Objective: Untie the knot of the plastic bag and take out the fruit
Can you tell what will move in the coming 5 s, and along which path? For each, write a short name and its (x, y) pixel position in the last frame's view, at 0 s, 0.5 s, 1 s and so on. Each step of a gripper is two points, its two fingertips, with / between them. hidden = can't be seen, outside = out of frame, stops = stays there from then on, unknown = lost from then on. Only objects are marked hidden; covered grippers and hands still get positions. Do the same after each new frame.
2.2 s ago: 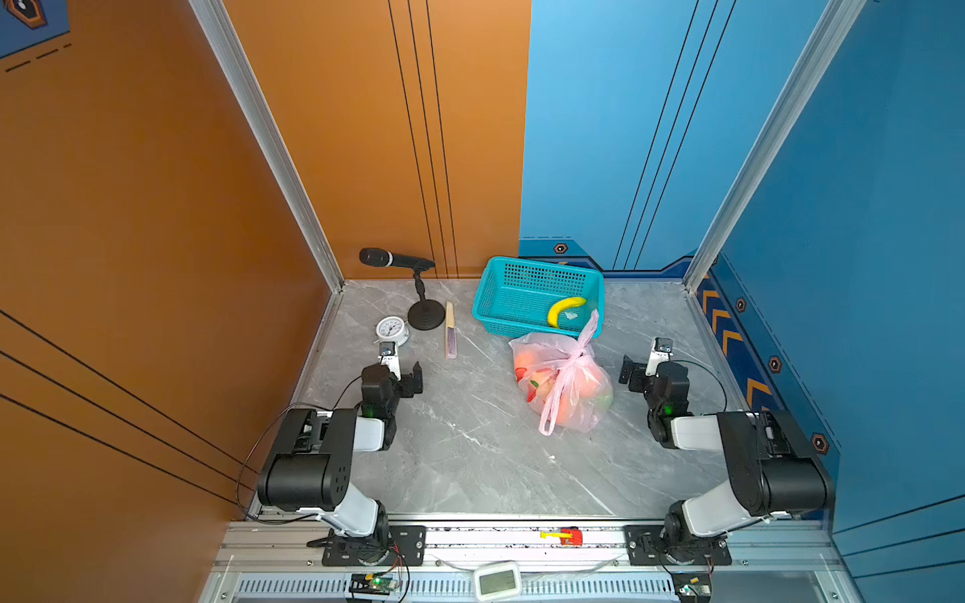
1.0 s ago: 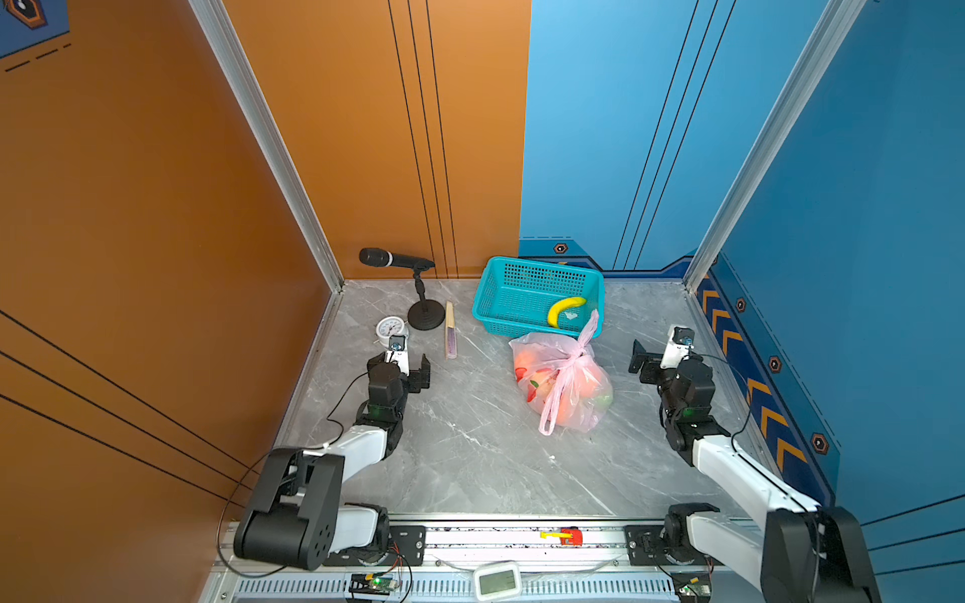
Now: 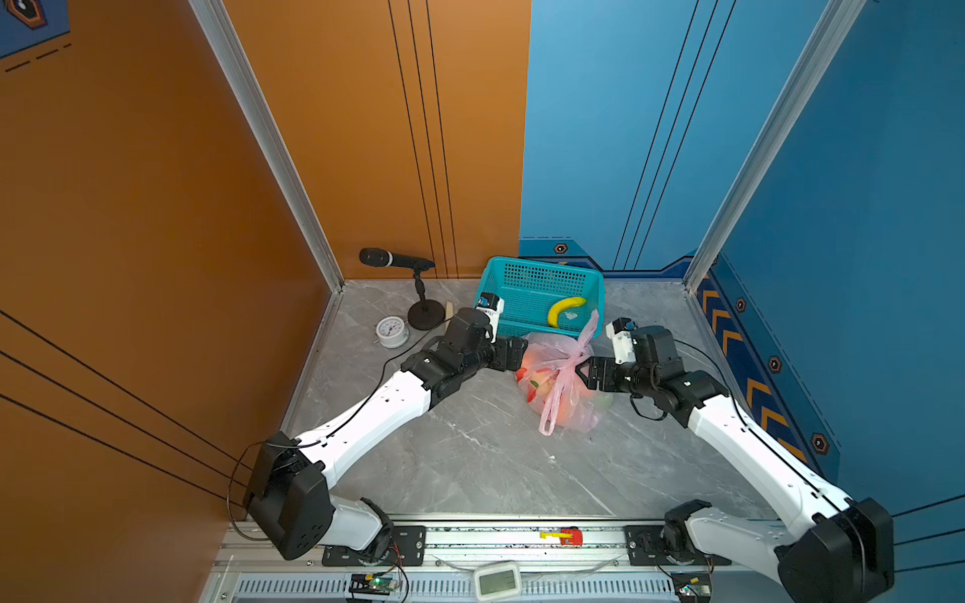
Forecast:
pink plastic bag: (561, 380) (561, 381) (556, 390) (549, 403) (547, 407) (548, 406) (548, 405) (546, 402) stops
robot's left gripper: (493, 337)/(527, 344) (509, 344)/(539, 351) (527, 349)/(552, 368) (535, 363)/(552, 384) (537, 372)/(552, 389) (544, 379)/(552, 389) (544, 384)/(545, 385) (531, 380)/(532, 381) (521, 376)/(522, 376) (514, 365)/(526, 376) (524, 351)/(543, 368)
robot's right gripper: (577, 369)/(605, 370) (572, 373)/(583, 373) (571, 382)/(572, 382) (559, 398)/(560, 397) (559, 398)/(560, 397) (561, 399)/(562, 398) (566, 395)/(567, 394) (572, 389)/(573, 389) (580, 387)/(581, 386) (574, 381)/(587, 376) (556, 387)/(572, 378)

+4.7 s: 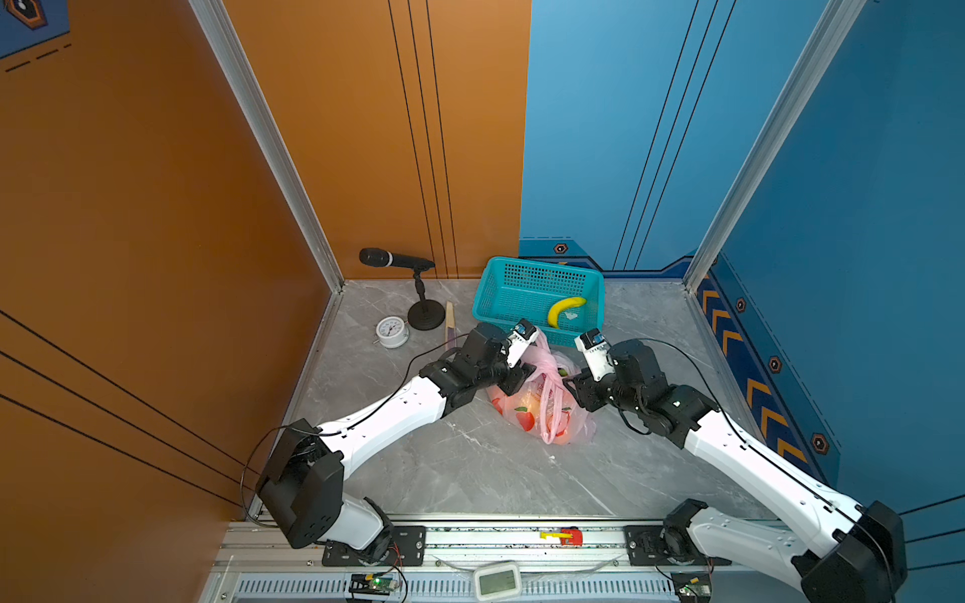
robot's left gripper: (518, 354)/(534, 368) (528, 352)/(547, 369) (538, 364)/(540, 366) (535, 363)/(536, 363) (525, 354)/(526, 354) (509, 350)/(510, 350) (497, 347)/(502, 349) (514, 337)/(528, 347) (526, 345)/(539, 361) (529, 353)/(536, 362) (523, 348)/(524, 349)
robot's right gripper: (564, 381)/(582, 372) (558, 387)/(567, 382) (550, 392)/(564, 384) (556, 387)/(557, 386) (563, 386)/(564, 385) (576, 386)/(577, 386) (581, 384)/(589, 382) (563, 371)/(576, 365) (555, 382)/(563, 377) stops

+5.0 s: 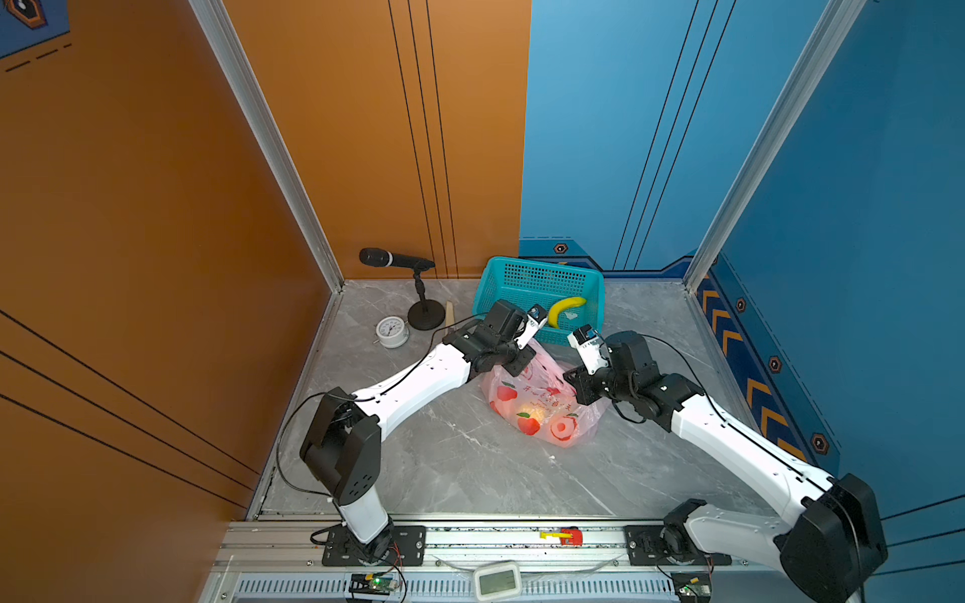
pink plastic bag: (543, 395) (537, 383) (531, 382) (531, 383) (536, 385) (537, 387) (537, 390) (537, 392) (533, 393) (527, 395) (522, 396)
robot's left gripper: (523, 348)/(524, 349) (498, 321)/(499, 321) (509, 310)/(510, 310) (494, 312)/(504, 313) (506, 331)/(521, 330) (522, 345)/(537, 342) (518, 357)/(519, 357) (506, 365)/(507, 365) (482, 373)/(483, 373) (446, 370)/(447, 369) (425, 371)/(426, 371)
robot's right gripper: (565, 376)/(566, 376) (575, 380)/(576, 379) (551, 428)/(553, 425) (557, 408)/(568, 396) (559, 341)/(578, 339) (544, 359)/(564, 359) (527, 365)/(548, 362) (524, 368)/(549, 360) (550, 360)/(555, 358) (595, 355)/(599, 354) (612, 356)/(625, 358)

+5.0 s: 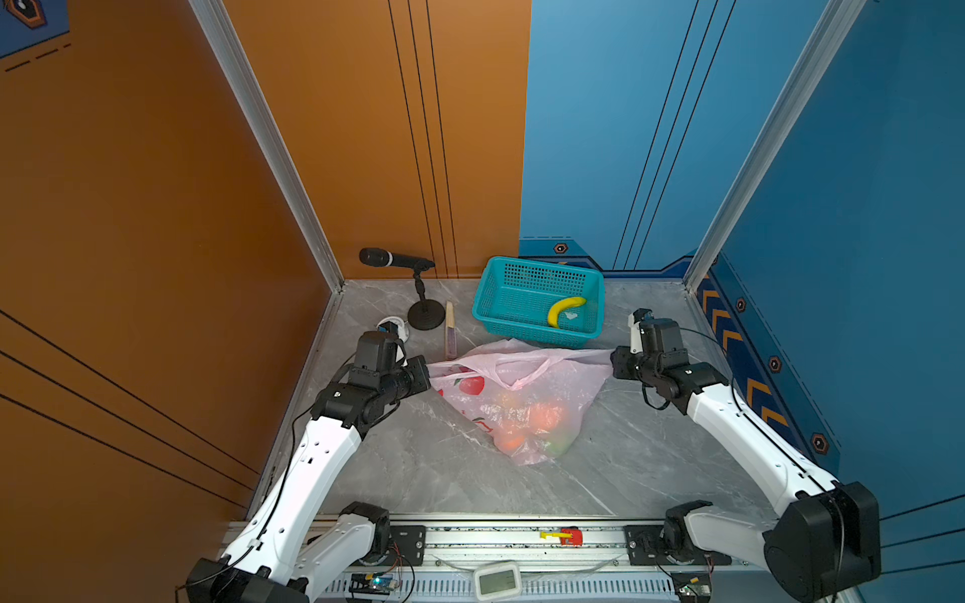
robot's left gripper: (425, 371)/(426, 371) (416, 372)/(435, 367) (449, 316)/(472, 318) (485, 330)/(504, 339) (501, 350)/(505, 351) (500, 331)/(501, 331) (486, 316)/(487, 316) (481, 314)/(482, 314) (480, 310)/(498, 311) (504, 332)/(518, 335) (510, 397)/(515, 398)
robot's right gripper: (612, 356)/(625, 358) (603, 350)/(626, 354) (572, 349)/(595, 346) (556, 365)/(579, 359) (549, 364)/(573, 358) (531, 371)/(561, 361) (533, 406)/(557, 395) (542, 451)/(564, 438) (543, 421)/(572, 408) (537, 369)/(567, 364) (532, 381)/(560, 379)

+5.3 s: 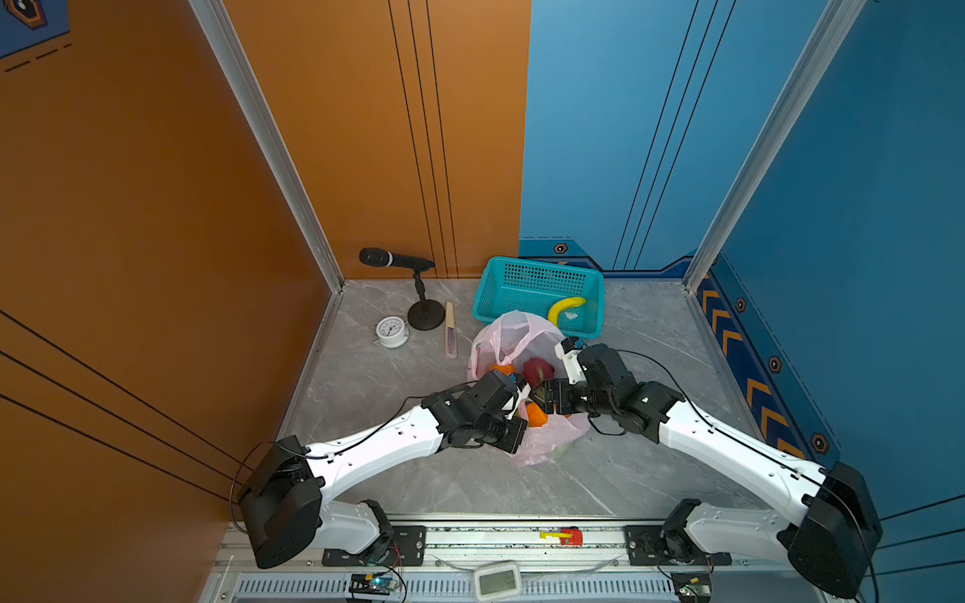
pink plastic bag: (526, 389) (522, 398) (522, 409) (522, 404) (522, 407) (522, 410) (524, 406) stops
orange fruit: (537, 413) (537, 418) (540, 424) (552, 415) (553, 412) (553, 412) (555, 412) (555, 407) (555, 388) (563, 373) (569, 362)
robot's left gripper: (524, 438)/(526, 439) (519, 426)/(530, 433) (518, 405)/(528, 409) (518, 398)/(542, 404) (522, 398)/(551, 403) (524, 412)/(553, 417) (534, 416)/(551, 418) (536, 404)/(551, 408) (547, 372)/(561, 380) (559, 356)/(570, 373) (572, 362)/(580, 381)
robot's right gripper: (530, 395)/(555, 392) (530, 449)/(546, 443) (528, 465)/(550, 452) (530, 449)/(558, 431) (530, 470)/(547, 453) (534, 486)/(550, 468) (539, 469)/(563, 450) (555, 408)/(583, 403) (569, 362)/(594, 372) (562, 364)/(582, 375) (562, 364)/(574, 371)

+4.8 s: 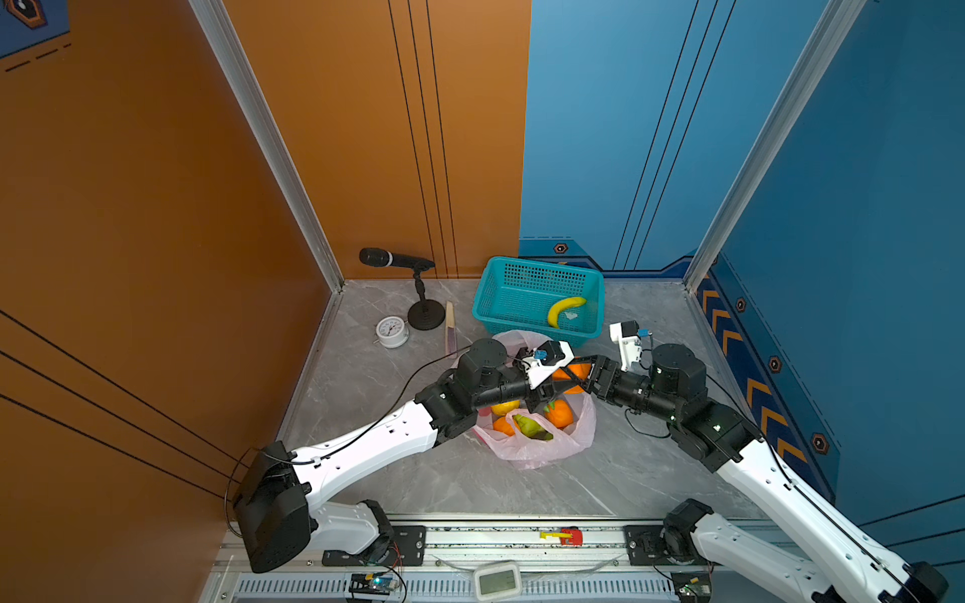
orange fruit: (570, 375) (569, 342) (568, 308) (564, 292) (559, 303) (561, 313) (566, 316) stops
robot's left gripper: (572, 362)/(580, 381) (565, 354)/(579, 381) (540, 344)/(565, 368) (535, 346)/(564, 371) (542, 343)/(572, 367) (541, 346)/(570, 369) (537, 351)/(567, 374) (533, 373)/(553, 386) (537, 428)/(549, 438) (536, 430)/(554, 445) (532, 386)/(563, 402)
robot's right gripper: (561, 364)/(575, 373) (563, 360)/(575, 367) (569, 300)/(585, 307) (557, 277)/(575, 282) (551, 295)/(568, 298) (548, 302)/(566, 305) (549, 306)/(575, 308) (575, 292)/(607, 295) (575, 367)/(609, 365) (560, 406)/(590, 399) (567, 409)/(599, 406)

